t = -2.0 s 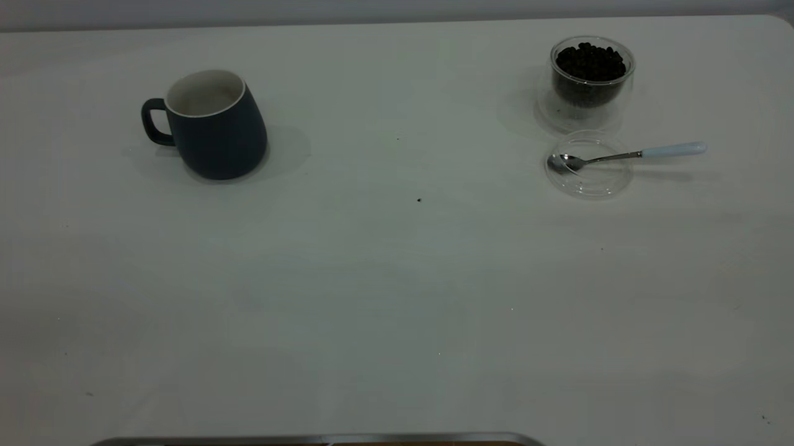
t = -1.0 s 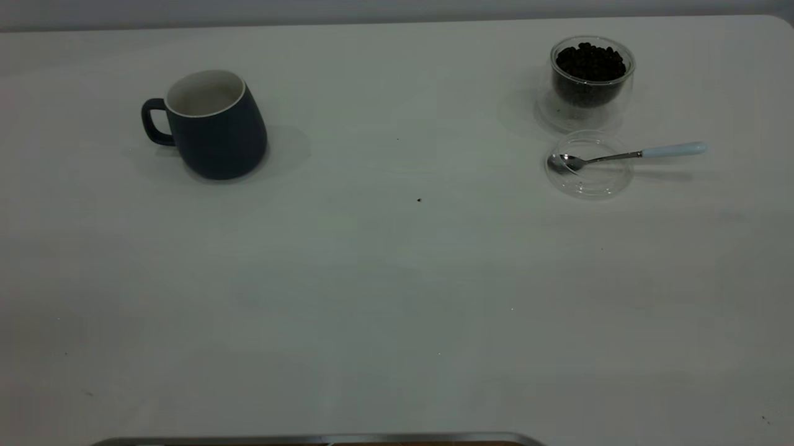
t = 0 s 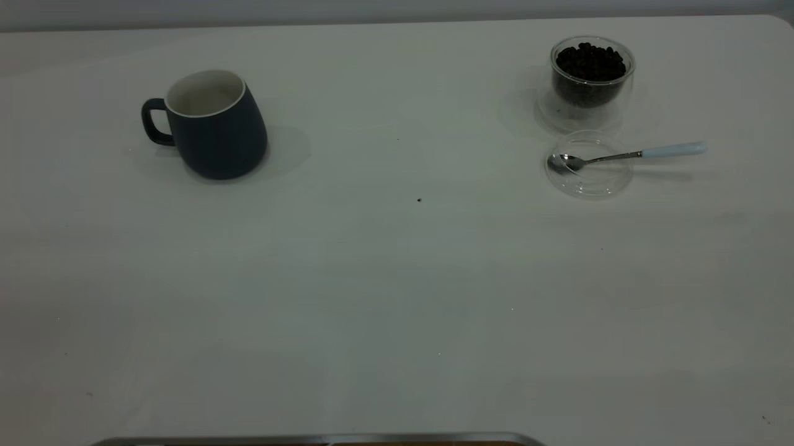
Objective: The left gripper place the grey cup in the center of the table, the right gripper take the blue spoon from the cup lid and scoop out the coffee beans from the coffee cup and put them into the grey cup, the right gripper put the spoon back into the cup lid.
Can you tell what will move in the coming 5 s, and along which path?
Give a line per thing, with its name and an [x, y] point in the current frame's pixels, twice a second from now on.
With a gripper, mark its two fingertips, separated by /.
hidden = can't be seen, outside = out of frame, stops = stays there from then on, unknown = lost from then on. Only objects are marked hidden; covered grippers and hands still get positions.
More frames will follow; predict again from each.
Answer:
dark grey mug: [211, 124] [211, 124] [211, 124] [211, 124] [211, 124] [211, 124] [225, 124] [282, 124] [340, 125] [382, 127] [397, 129]
robot's left gripper: outside outside outside outside/[37, 8] [81, 34]/[82, 71] [127, 76]/[113, 113] [163, 96]/[147, 134] [215, 92]/[200, 131] [297, 89]/[286, 124] [348, 110]/[343, 136] [355, 110]/[350, 135]

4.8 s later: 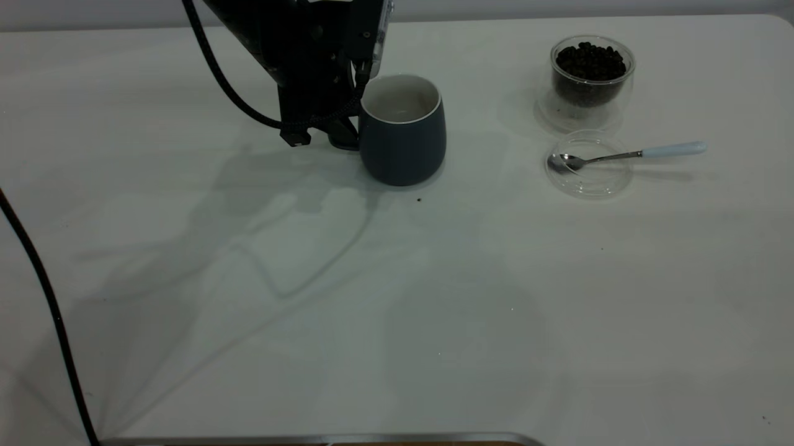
robot's left gripper: [355, 110]/[350, 135] [357, 99]/[352, 124] [350, 46]/[345, 72] outside outside outside outside outside outside stops

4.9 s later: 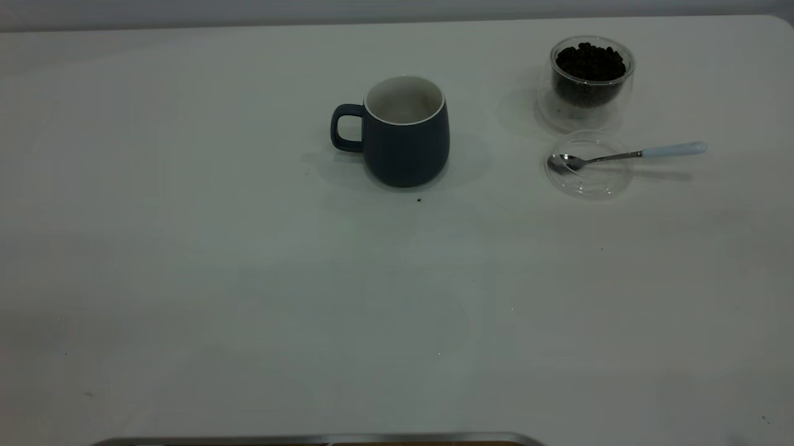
blue-handled spoon: [627, 156] [627, 156] [627, 156] [627, 156] [627, 156] [627, 156] [634, 145] [653, 118] [672, 91] [644, 23] [635, 26]
robot's right gripper: outside outside [732, 55]/[776, 77] [725, 103]/[753, 133] [700, 119]/[717, 151] [681, 124]/[693, 158] [651, 130]/[663, 164] [654, 139]/[656, 147] [700, 86]/[701, 91] outside [676, 15]/[679, 21]

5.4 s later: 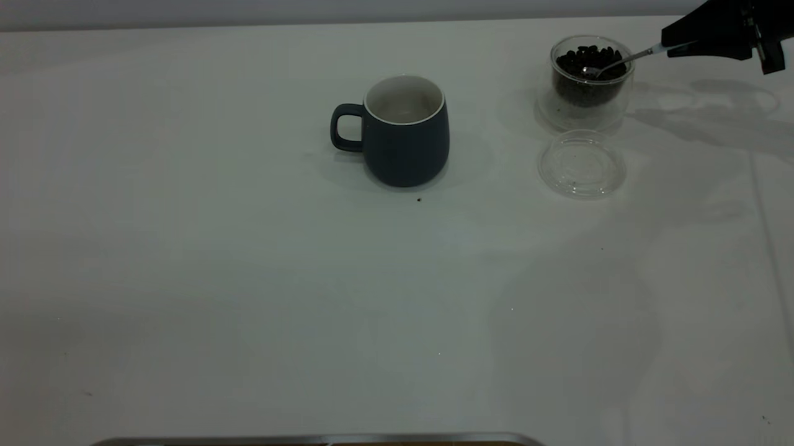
blue-handled spoon: [645, 55] [655, 52] [669, 45] [679, 35] [654, 24] [608, 13] [547, 11] [496, 27] [478, 39] [478, 27] [508, 18]
spoonful of coffee beans: [593, 67] [595, 66] [603, 59] [613, 49] [588, 38] [543, 28] [484, 29] [434, 51] [415, 73] [414, 88] hidden
robot's right gripper: [669, 41]/[671, 47] [683, 37]/[685, 44] [706, 19]/[708, 26] [717, 18]/[718, 25] [696, 9]/[697, 17] outside/[640, 0] outside [533, 6]/[536, 13] [513, 20]/[515, 26] outside outside

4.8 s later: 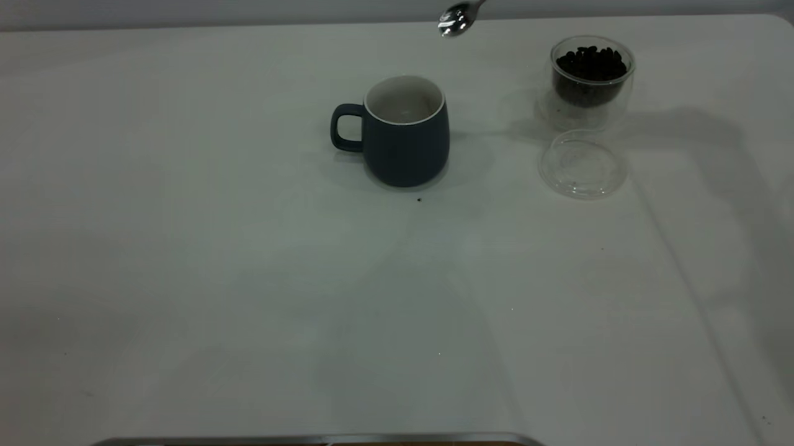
blue-handled spoon: [478, 4] [572, 49] [628, 93] [624, 135] [617, 141] [614, 157] stops
robot's right gripper: outside outside [668, 94]/[672, 98] [656, 123]/[660, 127] [644, 128]/[650, 132] [642, 135]/[658, 146] [650, 128]/[674, 139] outside outside outside outside

